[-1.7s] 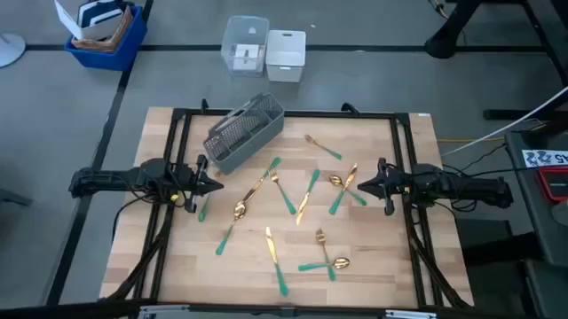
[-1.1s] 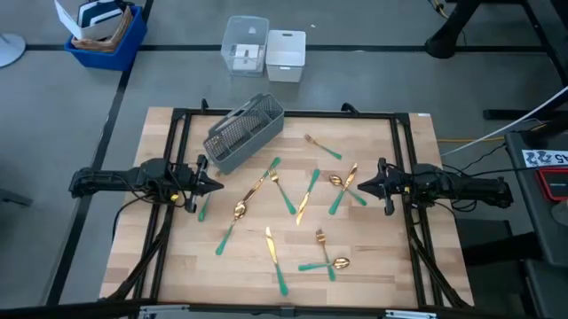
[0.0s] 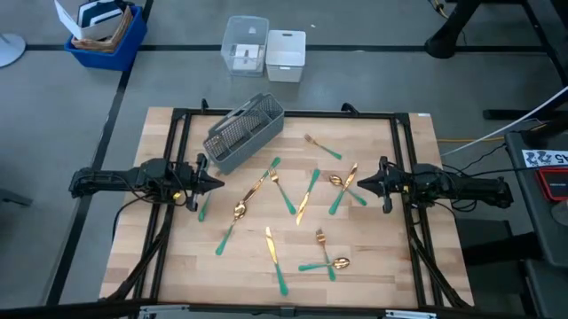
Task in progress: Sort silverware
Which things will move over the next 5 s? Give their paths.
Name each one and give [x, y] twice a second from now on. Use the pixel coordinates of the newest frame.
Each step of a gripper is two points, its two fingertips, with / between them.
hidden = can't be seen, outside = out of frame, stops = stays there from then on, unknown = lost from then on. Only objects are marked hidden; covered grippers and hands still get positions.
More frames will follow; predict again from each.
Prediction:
robot's left gripper: [225, 185]/[225, 185] [220, 175]/[220, 175] [219, 166]/[219, 166] [197, 149]/[197, 149] [189, 154]/[189, 154] [191, 156]/[194, 158] [198, 168]/[203, 171] [206, 185]/[210, 187] [208, 189]/[212, 191] [211, 189]/[215, 191] [213, 190]/[214, 192]
robot's right gripper: [357, 185]/[357, 183] [357, 185]/[357, 183] [362, 176]/[362, 174] [367, 163]/[367, 161] stops

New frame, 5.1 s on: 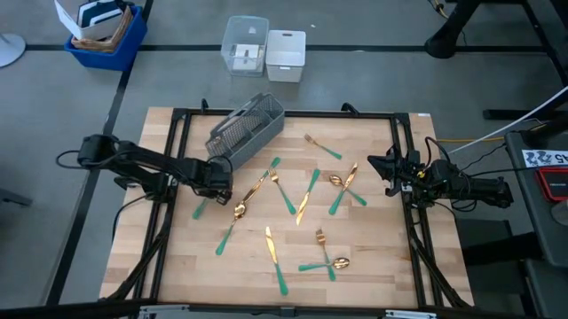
gold fork with green handle: [209, 198] [210, 199] [226, 185] [230, 156] [231, 132] [239, 135] [242, 141] [243, 142] stops
robot's left gripper: [214, 191]/[214, 191] [216, 194]/[216, 194] [225, 205]/[225, 205] [241, 143]/[241, 143] [232, 118]/[232, 118] [244, 124]/[245, 125] [247, 129]/[248, 130] [247, 130]/[248, 131] [245, 128]/[250, 131] [242, 126]/[248, 130] [237, 128]/[241, 131]
robot's right gripper: [368, 158]/[368, 157] [367, 158]/[368, 157] [368, 158]/[368, 157] [368, 156]/[368, 154] [368, 156]/[368, 154] [368, 156]/[368, 154] [368, 156]/[368, 154] [368, 156]/[368, 154] [368, 156]/[368, 154] [376, 145]/[376, 144] [356, 141]/[357, 140]

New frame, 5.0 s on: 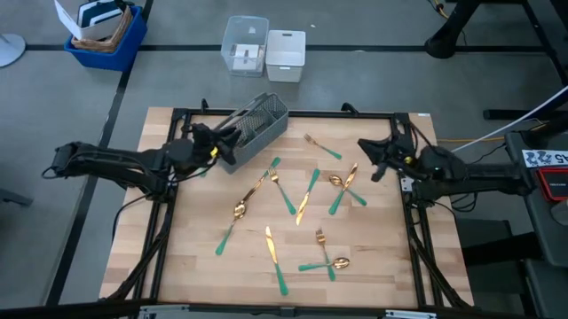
gold fork with green handle: [323, 147] [323, 147] [323, 147] [323, 147] [323, 147] [323, 147] [316, 147] [306, 147] [288, 143] [262, 131] [243, 124]
robot's left gripper: [237, 128]/[241, 131] [238, 138]/[242, 142] [237, 144]/[241, 147] [237, 145]/[241, 148] [236, 145]/[241, 149] [236, 145]/[241, 149] [236, 146]/[241, 149] [236, 146]/[241, 149] [236, 145]/[240, 148] [227, 138]/[231, 141] [212, 129]/[214, 131]
robot's right gripper: [356, 141]/[357, 140] [332, 136]/[333, 135] [322, 150]/[323, 149] [319, 146]/[320, 145] [319, 146]/[322, 143] [319, 148]/[322, 145] [319, 150]/[320, 150] [308, 151]/[308, 150] [284, 143]/[284, 143] [258, 127]/[258, 127] [247, 124]/[247, 124]

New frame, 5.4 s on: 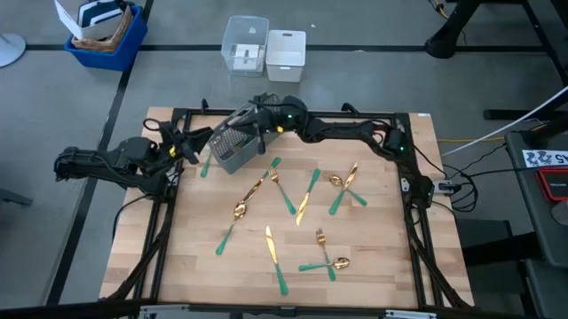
gold fork with green handle: [231, 126] [230, 129] [230, 133] [230, 137] [235, 142] [239, 144] stops
robot's left gripper: [211, 128]/[213, 131] [211, 129]/[213, 131] [211, 129]/[213, 131] [211, 129]/[213, 131] [211, 129]/[213, 131] [211, 130]/[214, 132] [202, 119]/[205, 121] [184, 111]/[188, 111] [187, 120]/[191, 120] [195, 139]/[199, 138] [201, 136]/[205, 135]
robot's right gripper: [232, 127]/[232, 127] [235, 133]/[235, 133] [232, 133]/[232, 132] [231, 136]/[231, 136] [232, 137]/[232, 136] [233, 139]/[233, 134] [235, 129]/[236, 122] [269, 122]/[269, 115] [302, 116]/[303, 109] [321, 122]/[322, 115] [324, 127]/[325, 120]

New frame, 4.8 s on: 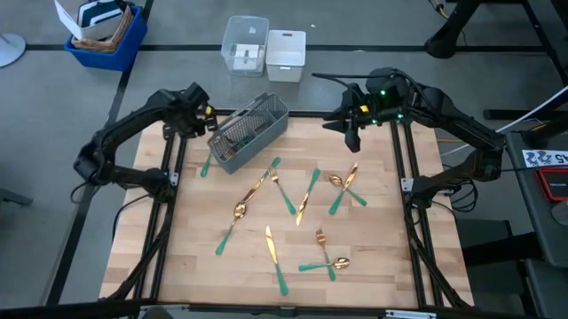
robot's left gripper: [197, 137]/[201, 136] [206, 132]/[209, 131] [211, 136]/[215, 135] [210, 134]/[213, 133] [206, 135]/[210, 134] [204, 147]/[208, 147] [209, 143]/[213, 143] [209, 144]/[213, 144] [211, 142]/[214, 143] [211, 149]/[215, 150] [214, 148]/[215, 148]

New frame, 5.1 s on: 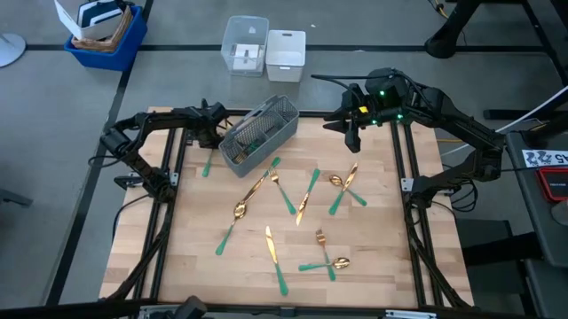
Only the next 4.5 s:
gold spoon with green handle: [211, 154] [211, 144] [214, 126] [234, 112] [263, 101] [272, 120] [269, 128] [268, 128] [270, 129] [275, 131]
robot's left gripper: [215, 149]/[216, 149] [214, 137]/[214, 137] [216, 120]/[216, 119] [235, 98]/[235, 98] [266, 92]/[266, 92] [279, 111]/[279, 111] [278, 122]/[279, 123] [276, 122]/[276, 123] [275, 120]/[278, 124] [270, 112]/[274, 117]

